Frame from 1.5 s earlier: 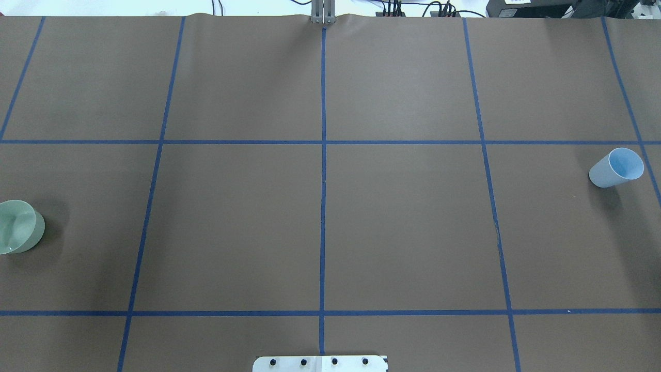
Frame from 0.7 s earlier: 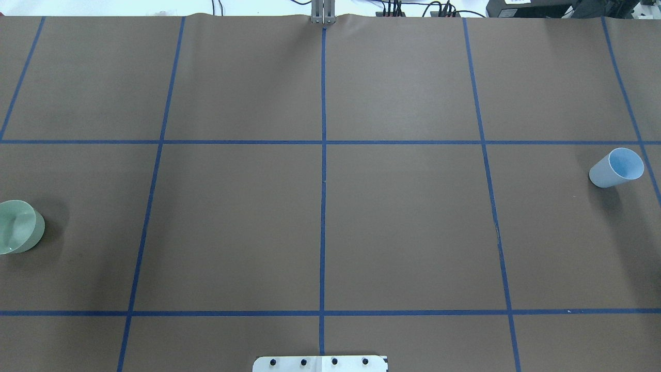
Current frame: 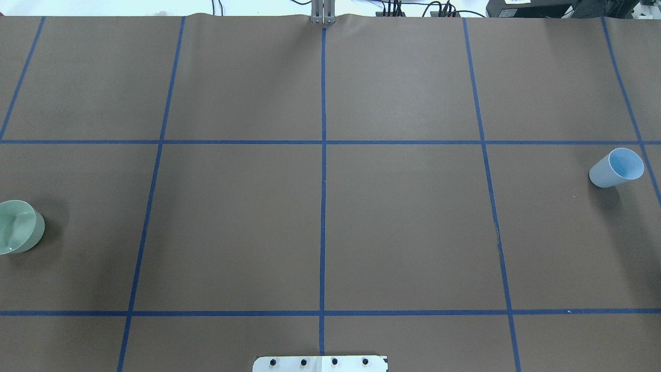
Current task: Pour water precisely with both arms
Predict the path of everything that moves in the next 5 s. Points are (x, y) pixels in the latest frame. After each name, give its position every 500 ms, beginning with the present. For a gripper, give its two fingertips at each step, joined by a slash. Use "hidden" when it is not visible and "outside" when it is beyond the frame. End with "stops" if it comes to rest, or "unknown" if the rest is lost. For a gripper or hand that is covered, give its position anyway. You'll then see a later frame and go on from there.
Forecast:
pale green bowl: (18, 226) (18, 226) (18, 226) (18, 227) (20, 227) (21, 228) (42, 203) (89, 143) (199, 113) (275, 120) (299, 136)
robot's left gripper: outside outside outside outside outside/(5, 226) outside (8, 229)/(8, 229) (56, 164)/(57, 164) (168, 116)/(169, 115) (264, 138)/(265, 138) (299, 157)/(300, 156)

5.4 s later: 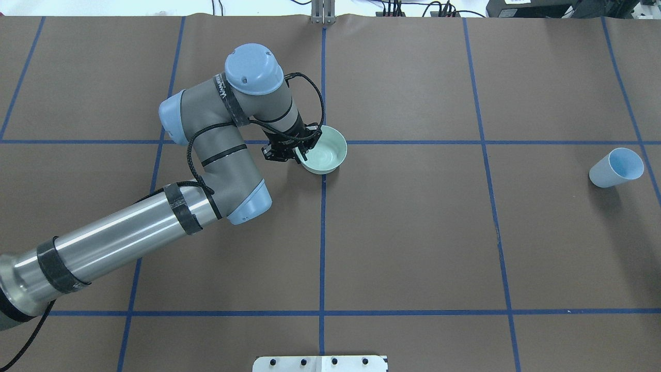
robot's left gripper: (299, 159)/(304, 156) (284, 149)/(313, 136) (262, 111)/(301, 92) (242, 110)/(283, 91) (231, 116)/(272, 98) (225, 120)/(265, 103) (223, 122)/(263, 104) stops
robot's right gripper: outside outside outside outside (650, 185)/outside (614, 192)/(657, 198) (597, 182)/(638, 186) (599, 175)/(641, 179) (591, 171)/(633, 174) (588, 171)/(629, 174) (585, 170)/(623, 172)

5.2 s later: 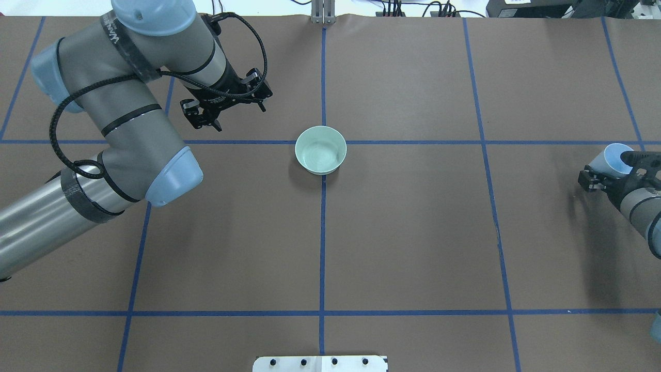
light blue cup: (610, 163) (613, 160) (616, 153) (612, 137) (584, 103) (513, 75) (449, 82) (401, 110) (366, 129) (358, 148) (349, 155)
robot's left gripper: (221, 125)/(261, 108) (221, 126)/(261, 108) (222, 126)/(262, 109) (221, 124)/(261, 107) (158, 112)/(202, 104) (95, 98)/(140, 95) (64, 89)/(110, 88) (54, 89)/(100, 88) (52, 92)/(98, 91) (49, 94)/(95, 94) (48, 95)/(94, 96)
robot's right gripper: (586, 170)/(622, 171) (592, 165)/(628, 167) (595, 162)/(627, 163) (593, 148)/(624, 148) (560, 113)/(591, 111) (493, 86)/(521, 73) (422, 106)/(447, 87) (382, 135)/(405, 115) (359, 149)/(382, 128) (357, 167)/(375, 142) (347, 166)/(363, 141)

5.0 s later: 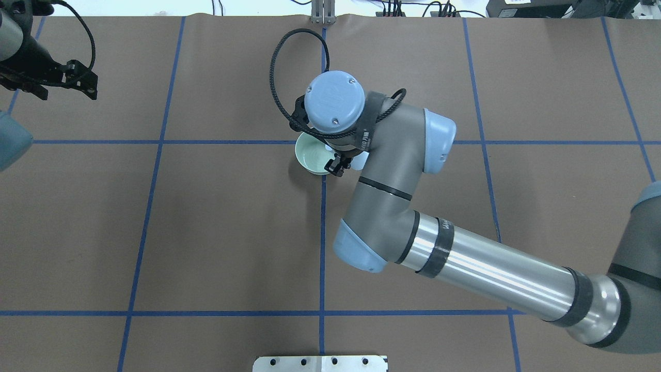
light blue cup: (349, 155) hidden (353, 144) (355, 139) hidden hidden hidden hidden (483, 95) (540, 109) (597, 123)
robot's right gripper: (346, 166)/(362, 141) (347, 163)/(360, 136) (352, 158)/(360, 129) (358, 155)/(362, 124) (361, 153)/(363, 121) (355, 150)/(358, 118) (355, 150)/(366, 120) (395, 126)/(420, 104) (494, 100)/(527, 82) (559, 118)/(594, 112) (576, 135)/(609, 131)

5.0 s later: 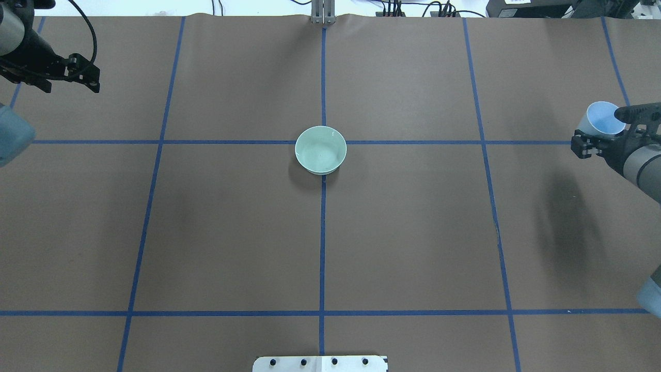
light blue cup: (599, 123) (593, 141) (586, 153) (585, 159) stops
robot's left gripper: (52, 88)/(96, 89) (52, 88)/(97, 88) (51, 88)/(96, 89) (51, 88)/(96, 88) (52, 87)/(97, 87) (67, 84)/(111, 82) (157, 96)/(198, 86) (252, 140)/(291, 127) (273, 159)/(309, 147) (280, 161)/(313, 151) (288, 162)/(308, 156)
robot's right gripper: (576, 135)/(609, 131) (571, 154)/(602, 150) (568, 163)/(599, 158) (565, 167)/(606, 160) (578, 169)/(619, 161) (605, 146)/(647, 137) (641, 111)/outside outside outside outside outside

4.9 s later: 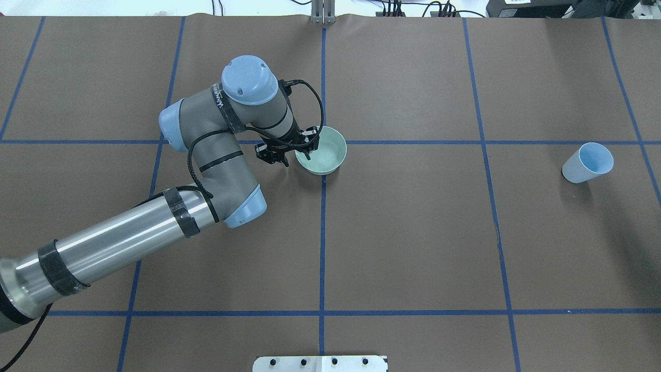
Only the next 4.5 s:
pale green bowl: (321, 150) (322, 147) (324, 130) (236, 112) (176, 138) (117, 167) (58, 197) (51, 201) stops
robot's left gripper: (285, 162)/(310, 154) (298, 161)/(306, 158) (303, 138)/(304, 138) (218, 119)/(219, 118) (103, 150)/(104, 150) (45, 187)/(46, 187) (31, 200)/(33, 200) outside/(22, 197) outside/(6, 161) outside

